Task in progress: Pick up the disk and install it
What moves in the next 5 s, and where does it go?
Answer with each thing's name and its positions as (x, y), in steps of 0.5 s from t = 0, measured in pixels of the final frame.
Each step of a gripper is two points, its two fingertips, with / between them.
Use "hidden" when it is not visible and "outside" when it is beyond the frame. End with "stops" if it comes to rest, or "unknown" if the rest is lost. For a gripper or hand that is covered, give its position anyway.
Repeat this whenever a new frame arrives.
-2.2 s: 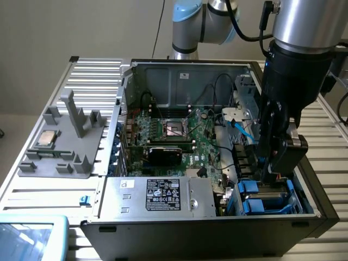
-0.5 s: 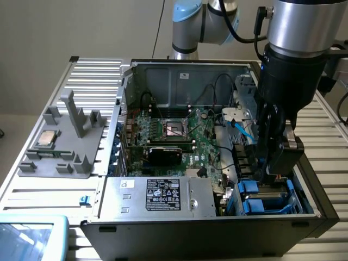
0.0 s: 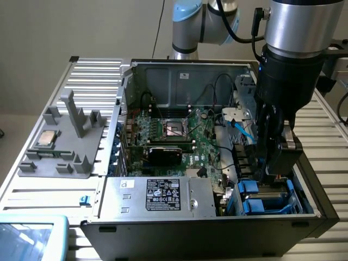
black Robotiq gripper: (266, 182)/(260, 158) (266, 182)/(260, 159) (265, 181)/(260, 162) (264, 178)/(261, 163) (263, 176)/(261, 165) (263, 174)/(261, 166) (263, 172)/(261, 167) stops

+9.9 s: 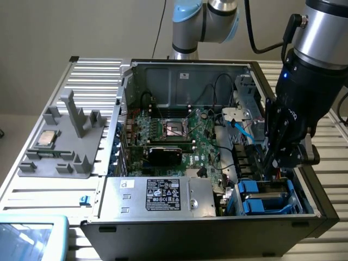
black Robotiq gripper: (267, 177)/(265, 173) (267, 179)/(265, 175) (267, 180)/(266, 176) (268, 181)/(266, 177) (268, 183)/(266, 179) (268, 184)/(266, 180) (268, 184)/(266, 180) (268, 184)/(266, 180) stops

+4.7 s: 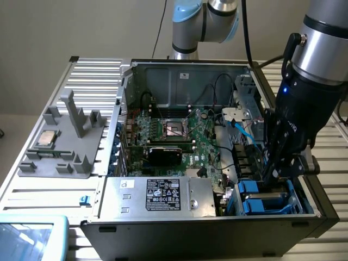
black Robotiq gripper: (267, 186)/(265, 182) (268, 187)/(265, 180) (269, 188)/(265, 178) (271, 190)/(264, 177) (272, 191)/(264, 175) (274, 192)/(264, 170) (277, 192)/(263, 165) (280, 193)/(263, 159) (276, 192)/(260, 157) (275, 190)/(260, 154) (281, 180)/(263, 145)

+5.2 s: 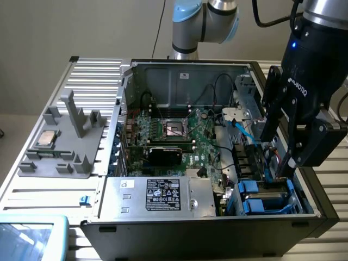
black Robotiq gripper: (283, 177)/(265, 141) (284, 176)/(265, 141) (284, 176)/(265, 141) (281, 173)/(267, 145) (279, 170)/(268, 148) (276, 167)/(269, 152) (275, 163)/(271, 157) (274, 162)/(272, 159) stops

